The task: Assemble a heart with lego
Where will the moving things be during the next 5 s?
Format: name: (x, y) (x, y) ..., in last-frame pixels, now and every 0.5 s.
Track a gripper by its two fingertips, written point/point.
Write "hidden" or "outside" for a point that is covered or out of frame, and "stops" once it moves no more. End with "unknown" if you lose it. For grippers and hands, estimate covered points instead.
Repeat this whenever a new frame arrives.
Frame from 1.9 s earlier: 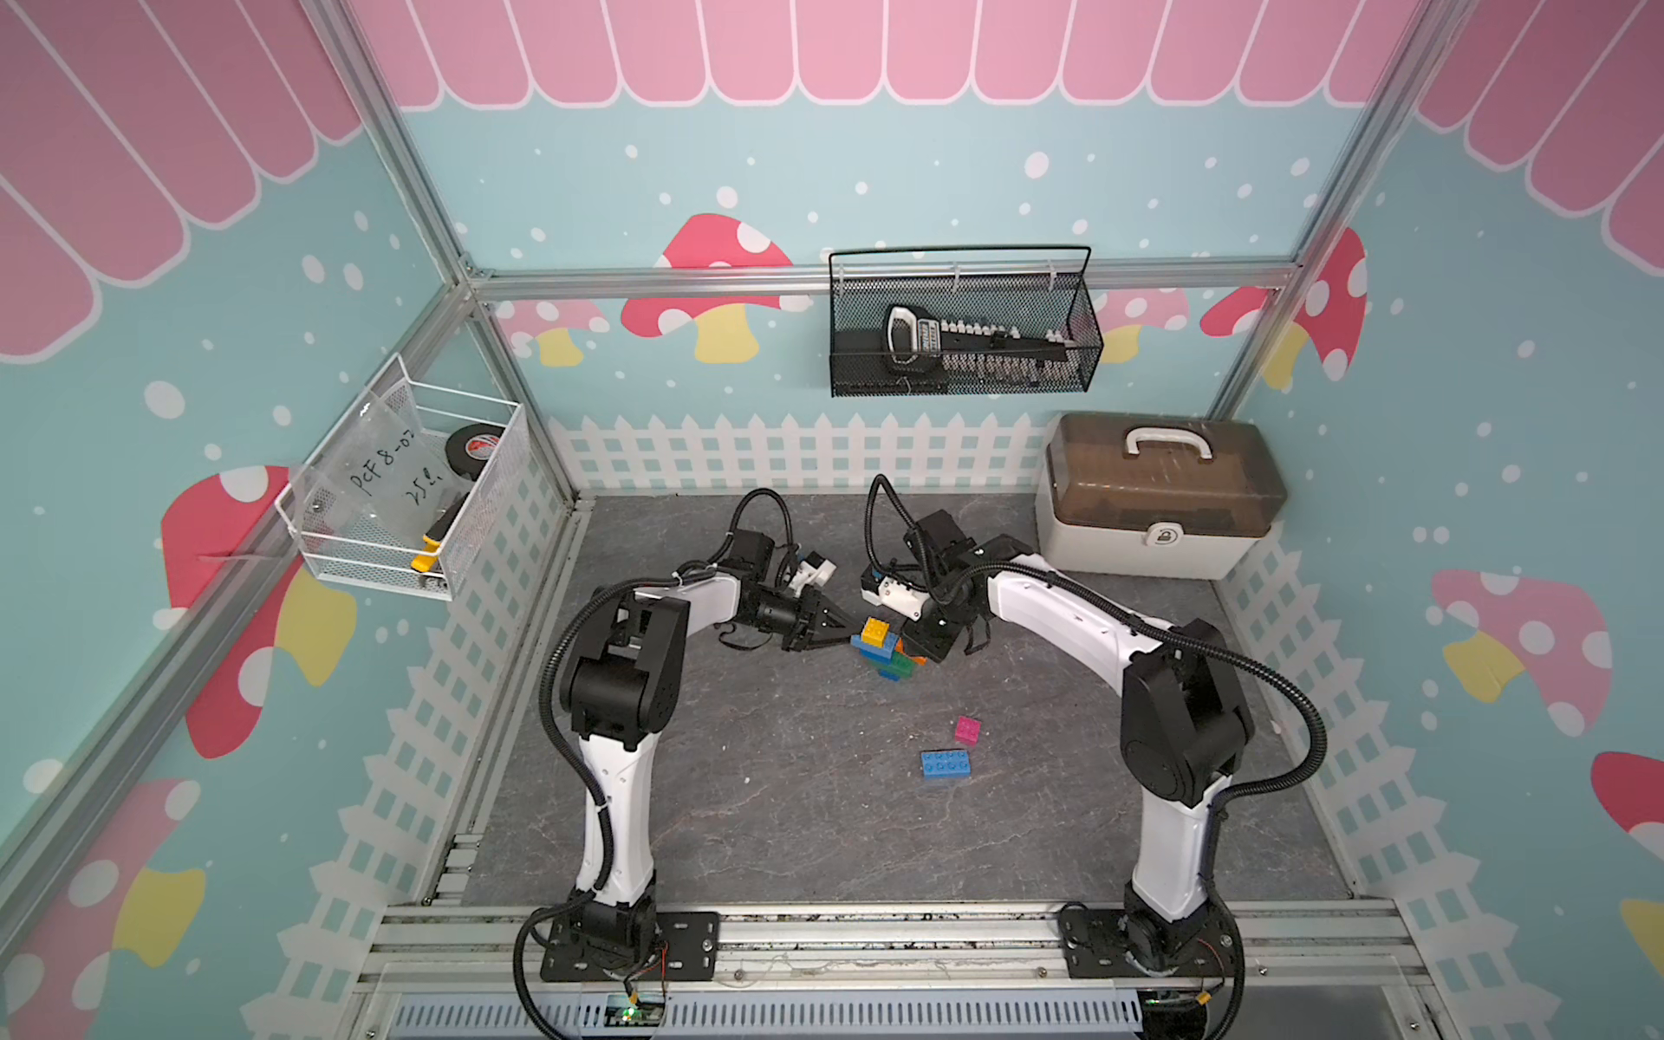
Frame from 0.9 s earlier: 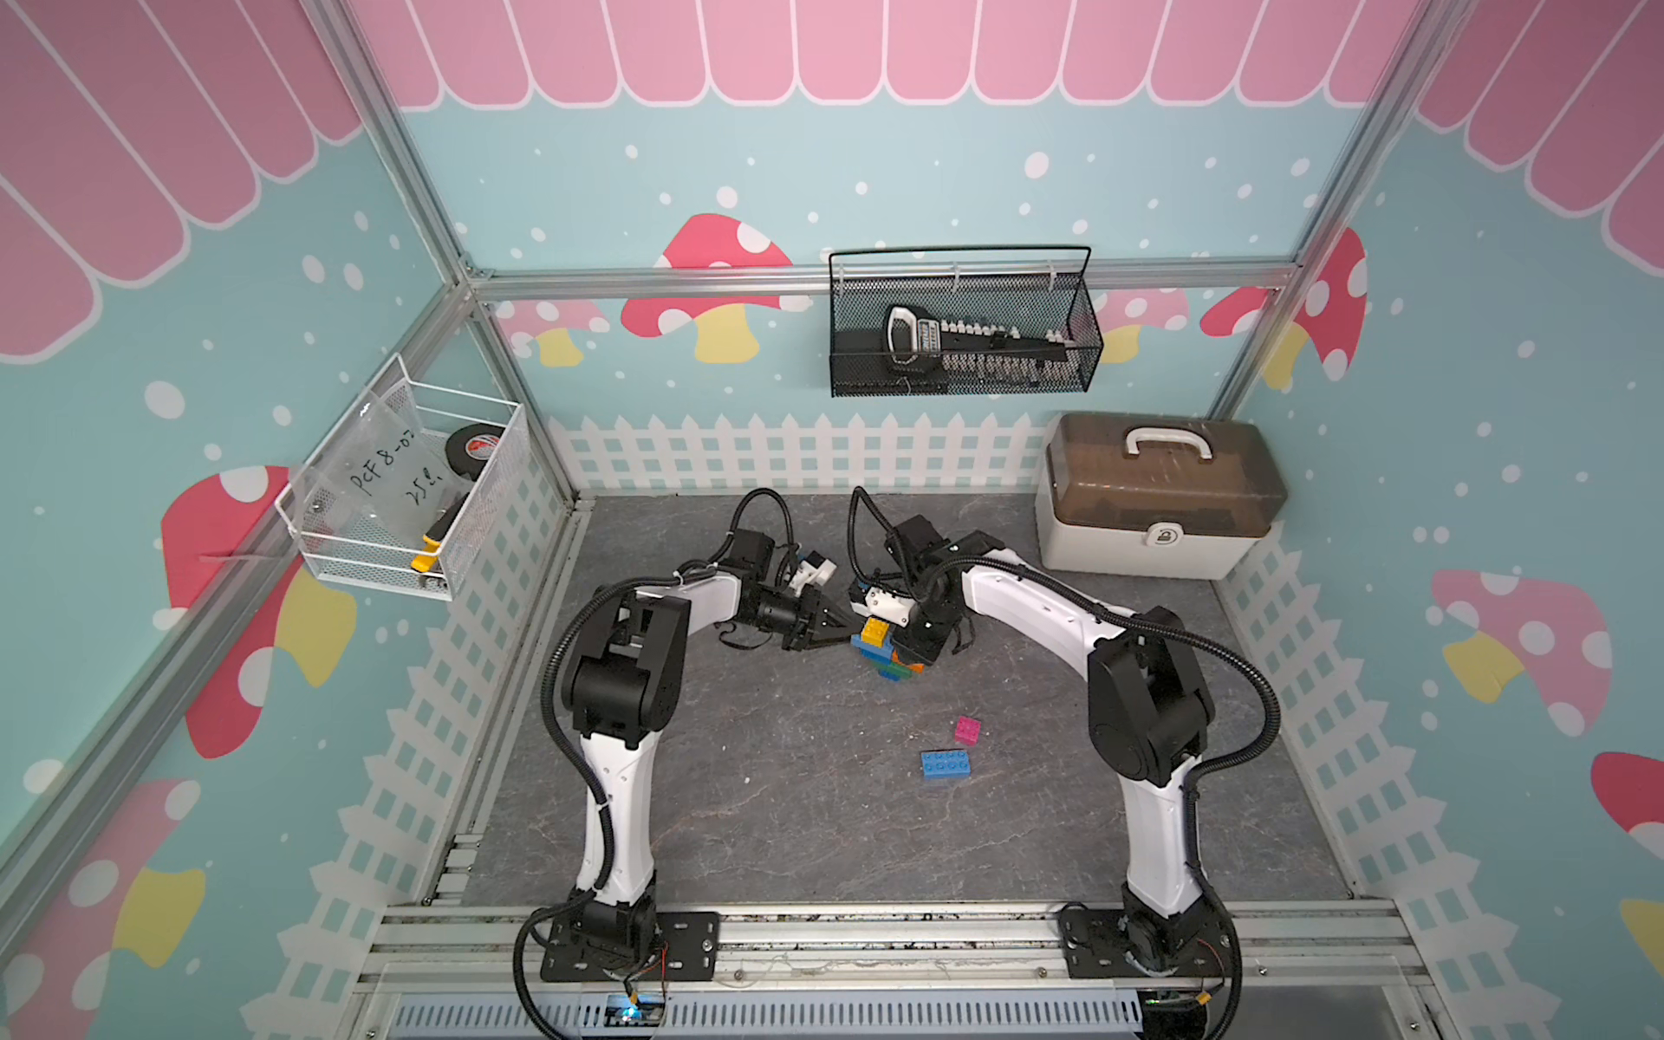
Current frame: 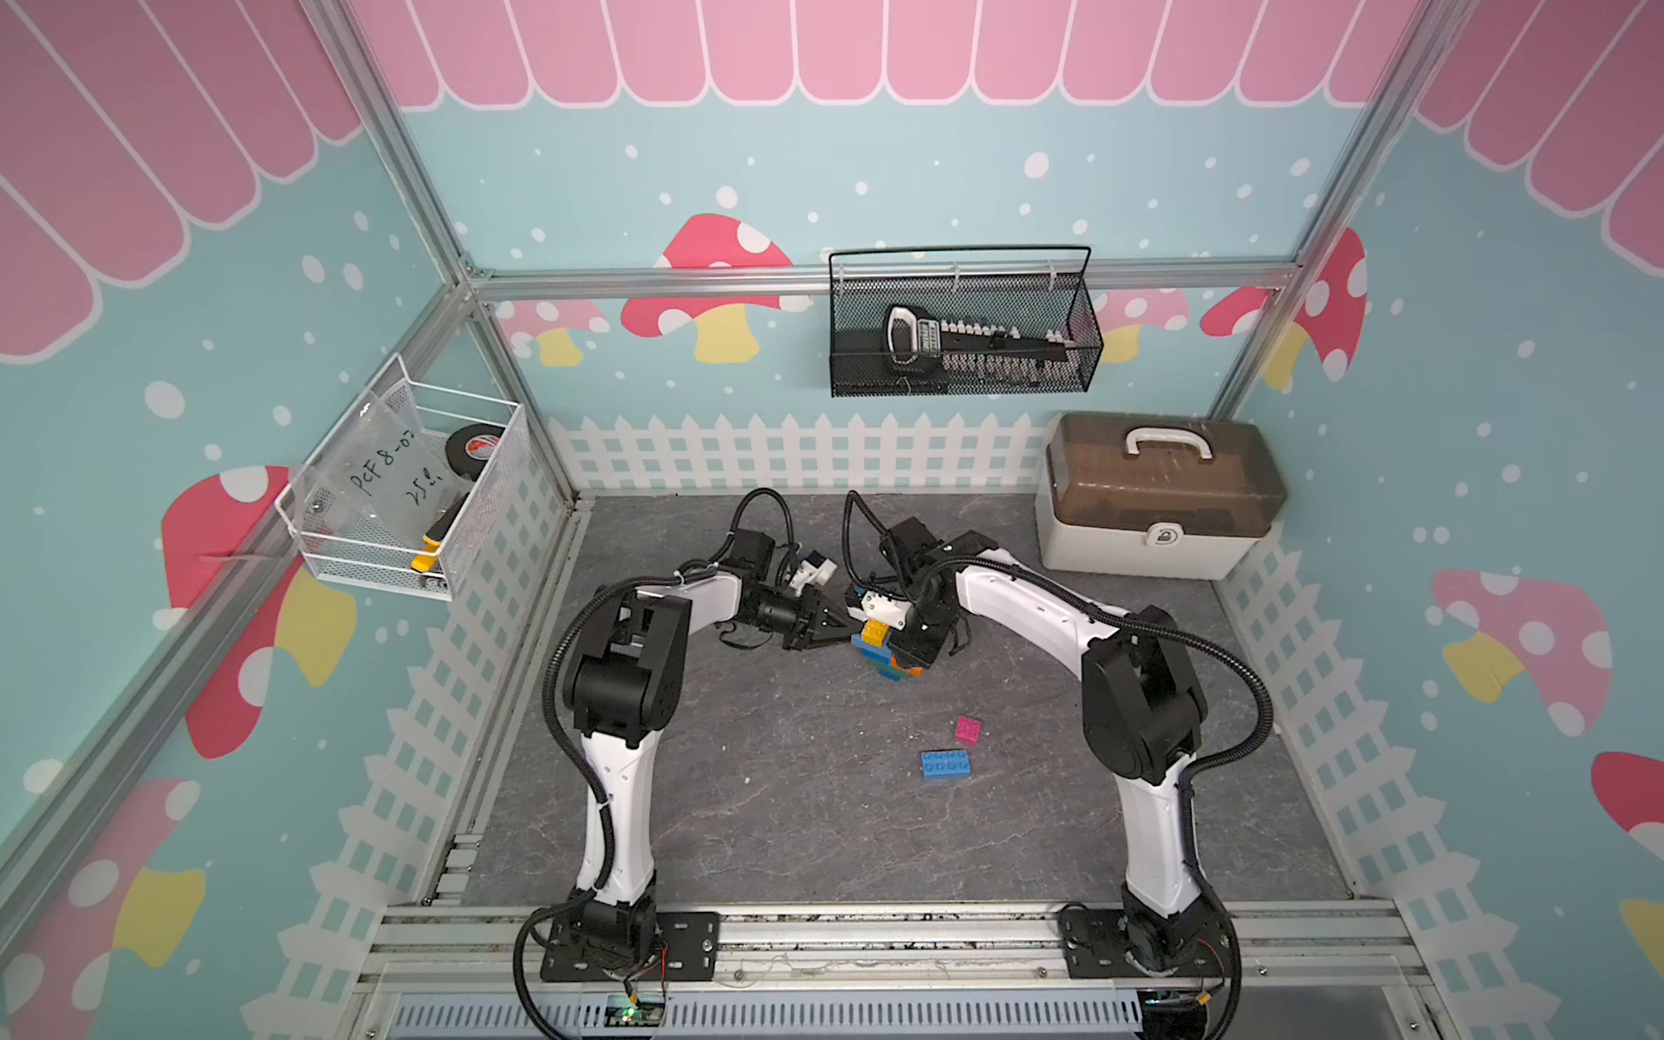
long blue lego brick: (944, 762) (944, 762) (944, 762) (944, 762) hidden hidden (941, 764) (931, 689) (920, 646) stops
robot's right gripper: (904, 664)/(911, 650) (904, 665)/(911, 650) (911, 667)/(928, 641) (925, 765)/(952, 727) (919, 782)/(952, 743) (931, 788)/(959, 760) (941, 787)/(957, 768) (919, 707)/(931, 692) (924, 653)/(933, 638) stops

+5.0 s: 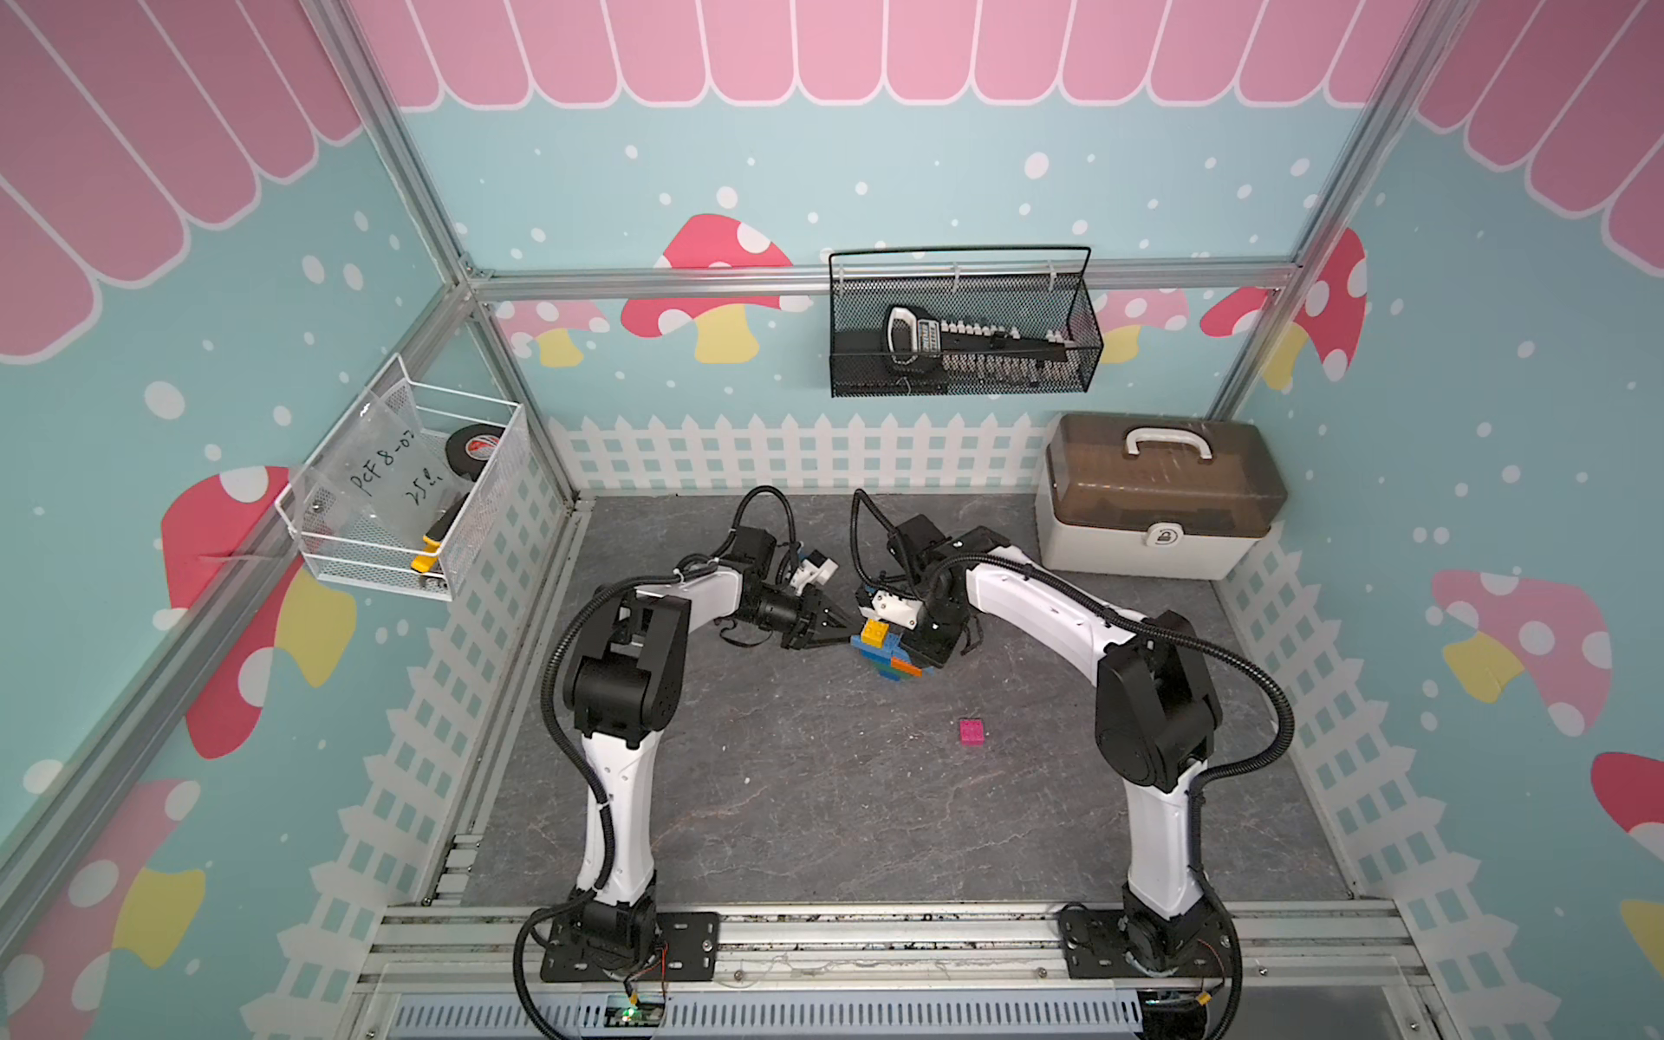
robot's right gripper: (919, 662)/(927, 648) (918, 664)/(926, 649) (920, 666)/(927, 651) (918, 665)/(925, 650) (910, 663)/(919, 646) (907, 663)/(916, 644) (895, 656)/(904, 640) (894, 657)/(902, 642) (892, 659)/(903, 641) (932, 640)/(966, 608) (971, 743)/(1016, 718)

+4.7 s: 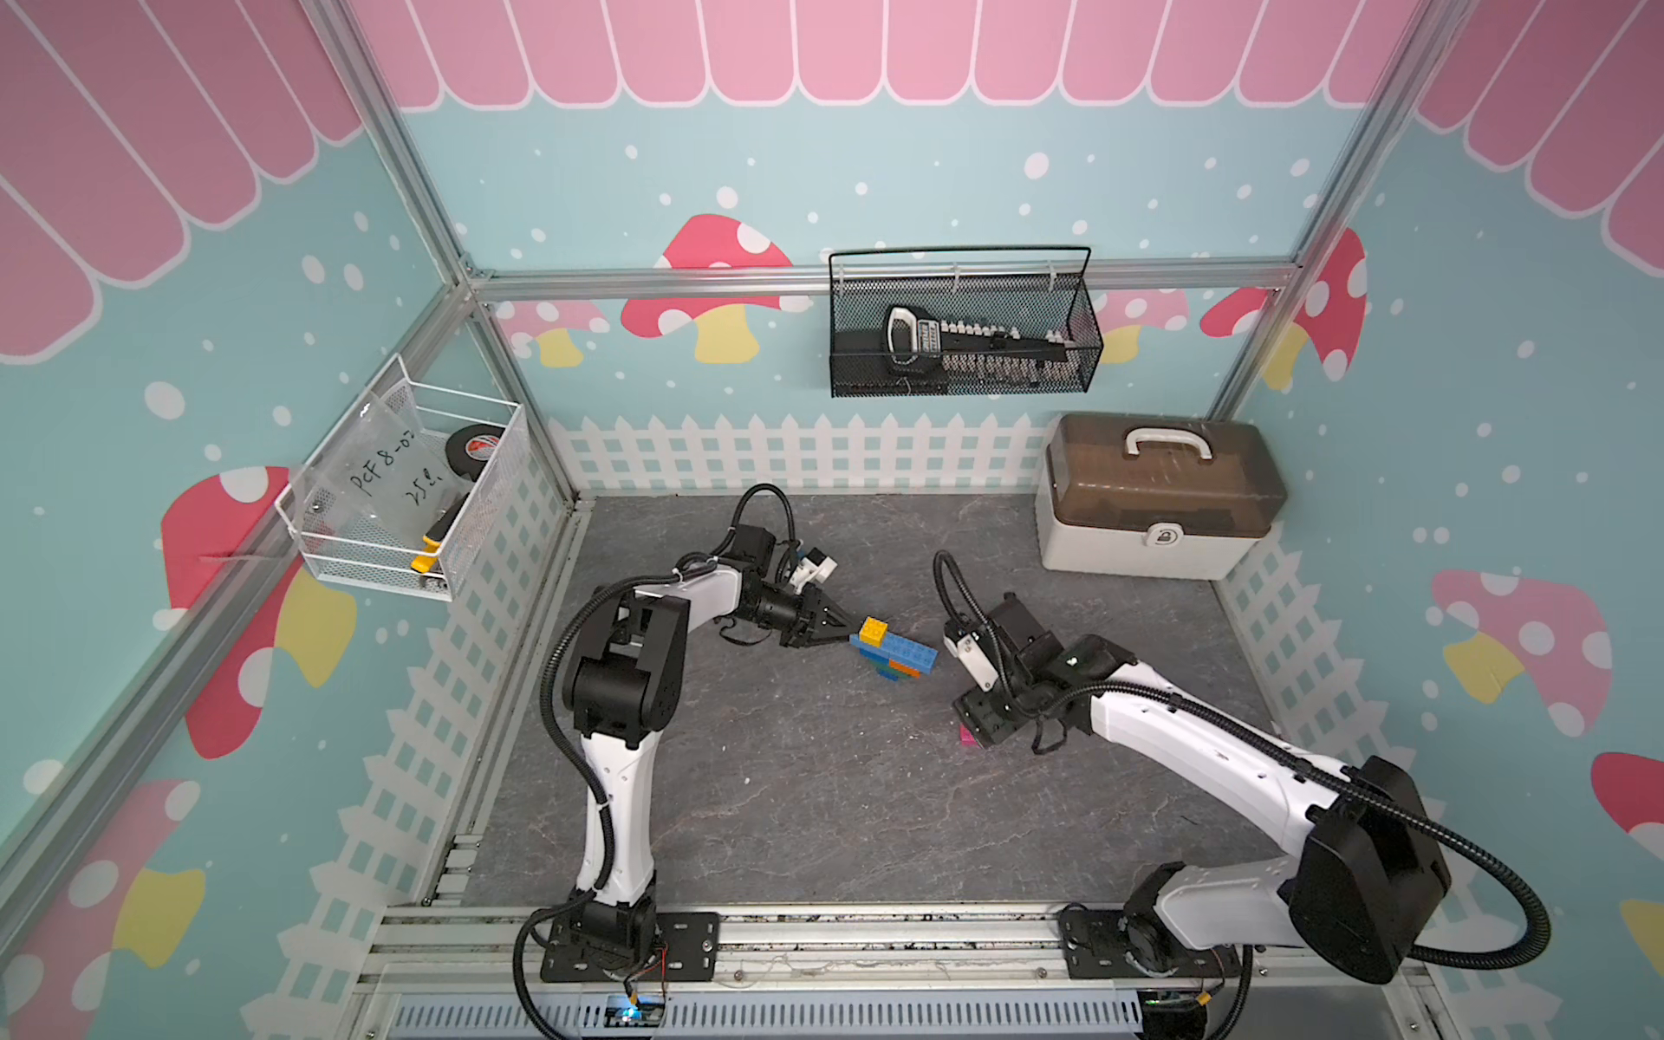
robot's right gripper: (964, 718)/(1005, 688) (958, 740)/(1004, 717) (957, 739)/(983, 727) (962, 723)/(973, 717) (949, 693)/(975, 678) (939, 722)/(968, 702) (934, 723)/(959, 704) (929, 716)/(948, 702) (936, 707)/(950, 695) (920, 638)/(931, 624) (923, 636)/(931, 621)

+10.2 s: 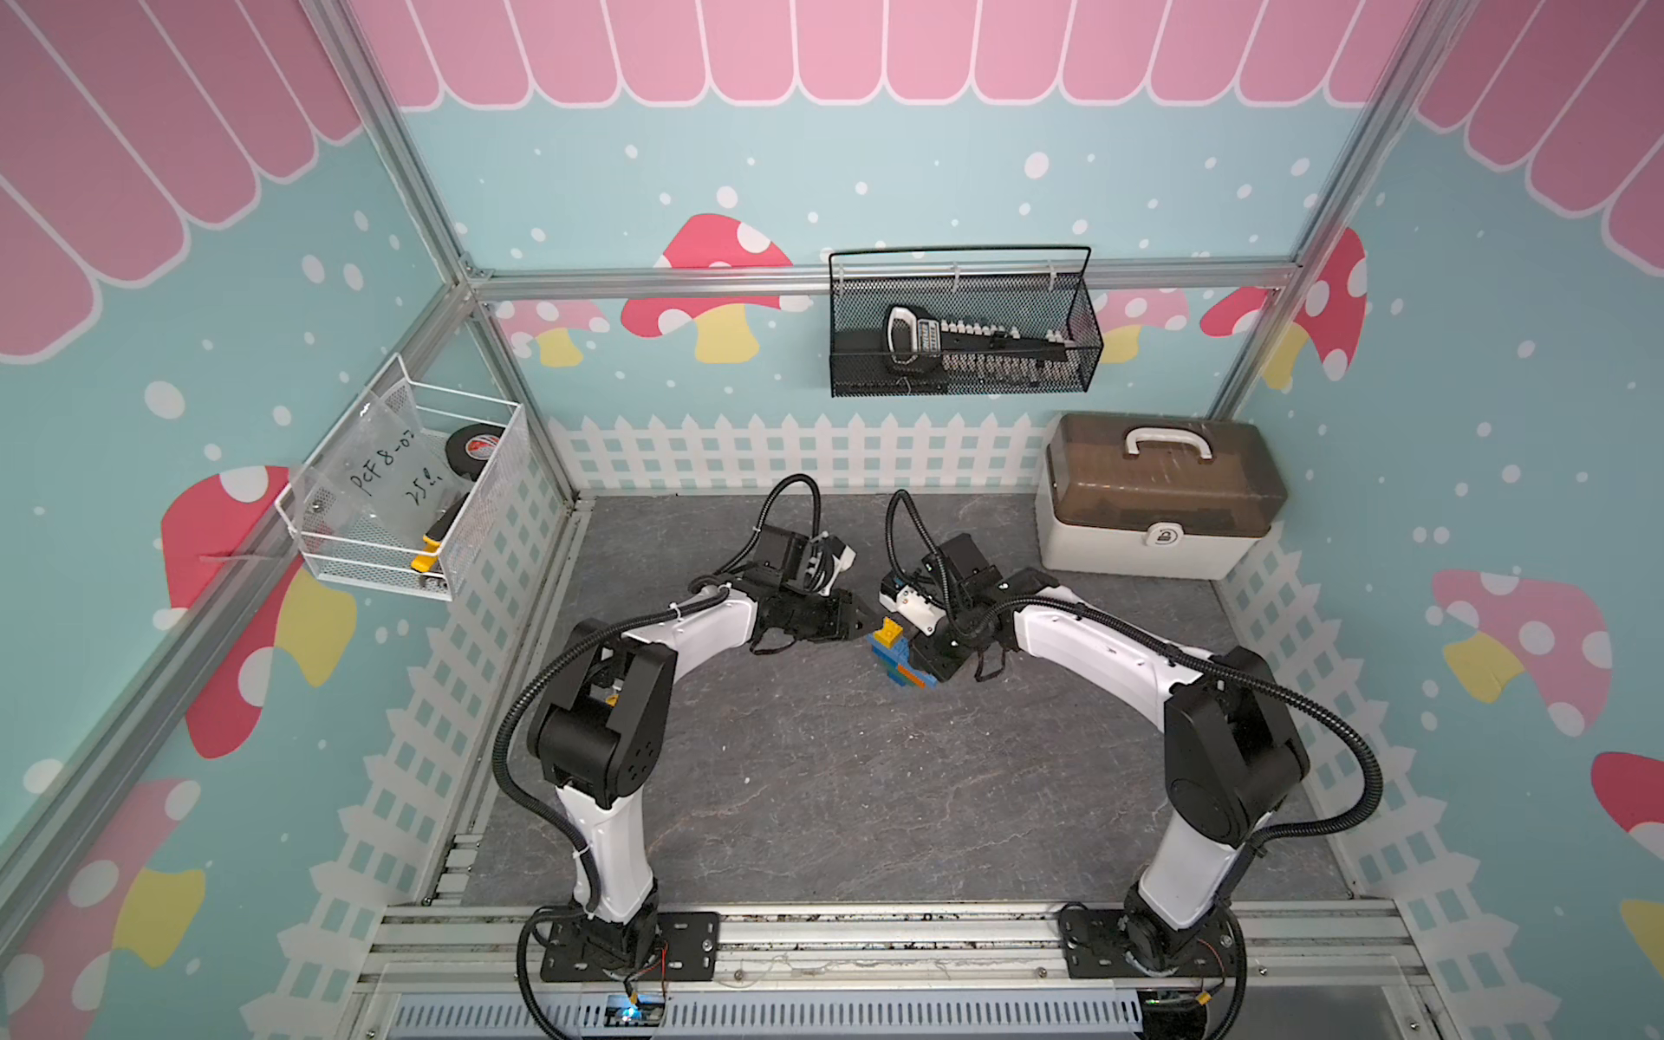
orange lego brick: (913, 673) (911, 671) (909, 669) (905, 664) (900, 654) (896, 647) (894, 645) (894, 645) hidden hidden hidden
robot's left gripper: (862, 628)/(880, 626) (861, 625)/(879, 623) (860, 624)/(877, 622) (860, 624)/(877, 622) (850, 629)/(872, 627) (838, 611)/(863, 611) (779, 632)/(804, 628) (773, 628)/(799, 627) (777, 626)/(801, 625) (777, 628)/(801, 627) (756, 626)/(781, 623)
robot's right gripper: (914, 663)/(926, 650) (911, 660)/(923, 648) (910, 659)/(922, 647) (910, 659)/(923, 645) (920, 678)/(948, 652) (923, 669)/(952, 647) (893, 623)/(918, 611) (877, 642)/(908, 604) (870, 656)/(889, 629) (878, 650)/(888, 639) (882, 645)/(894, 642)

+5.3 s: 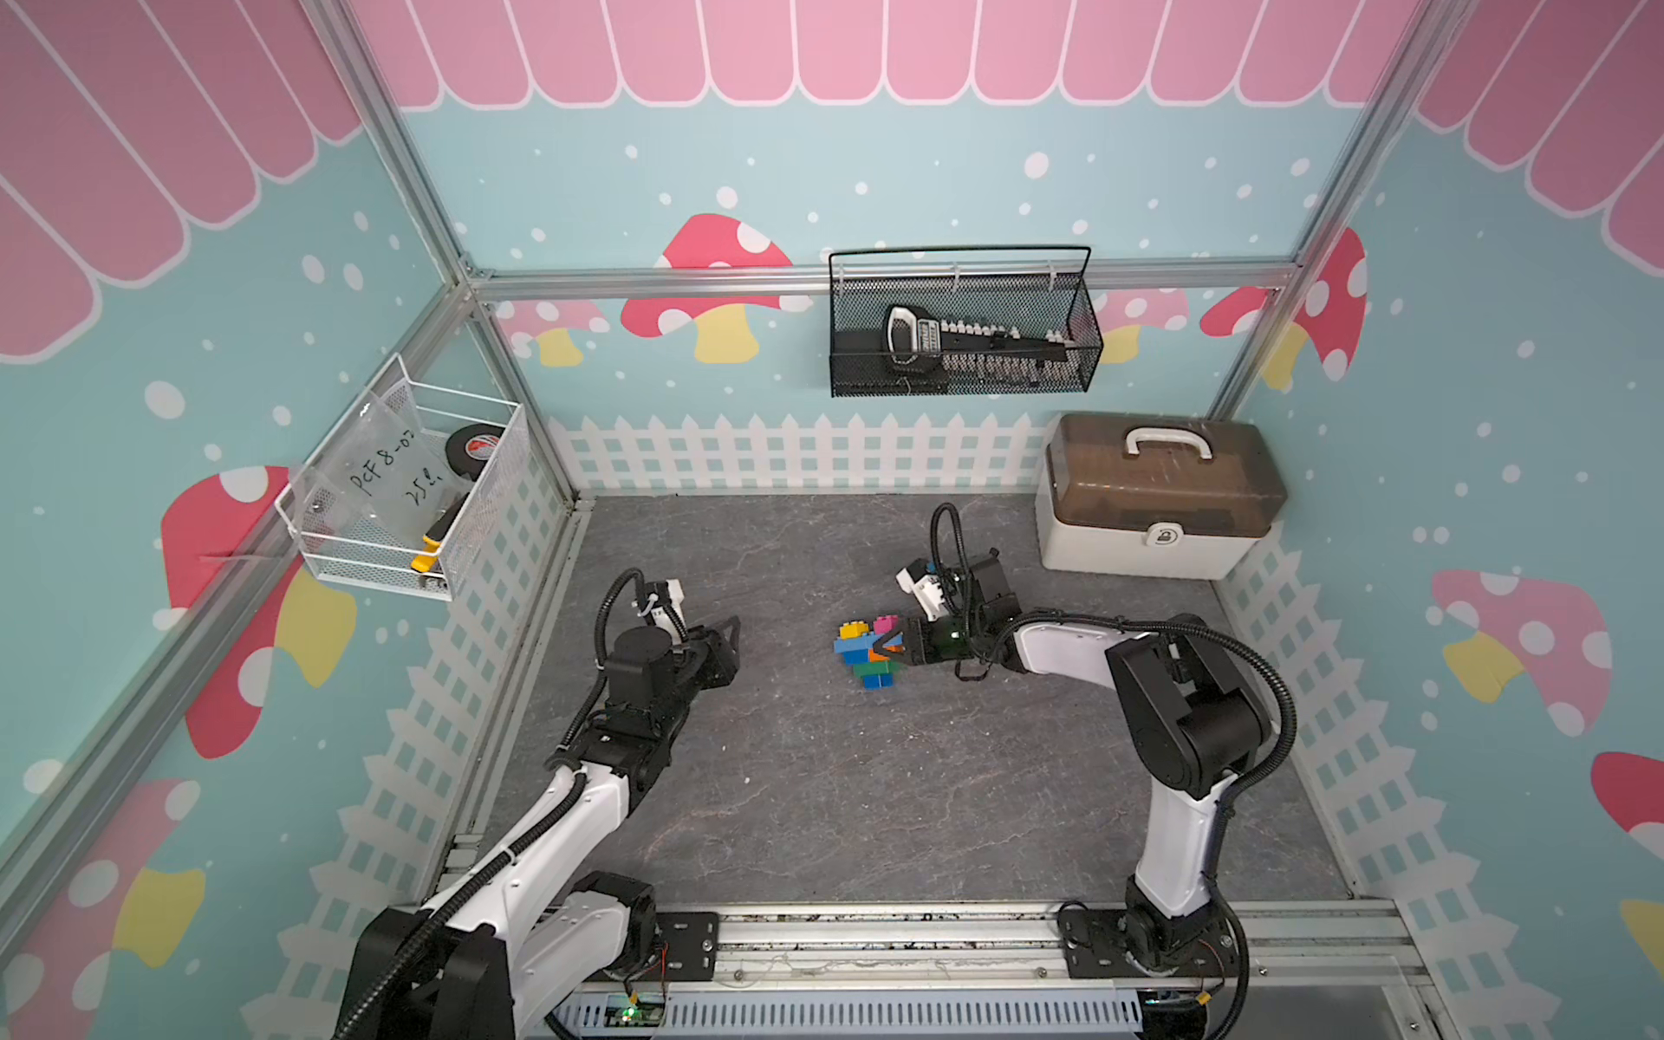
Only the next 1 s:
robot's left gripper: (705, 628)/(736, 622) (641, 637)/(683, 623) (617, 654)/(662, 639)
robot's right gripper: (877, 646)/(888, 646) (950, 635)/(986, 637) (1063, 654)/(1129, 652)

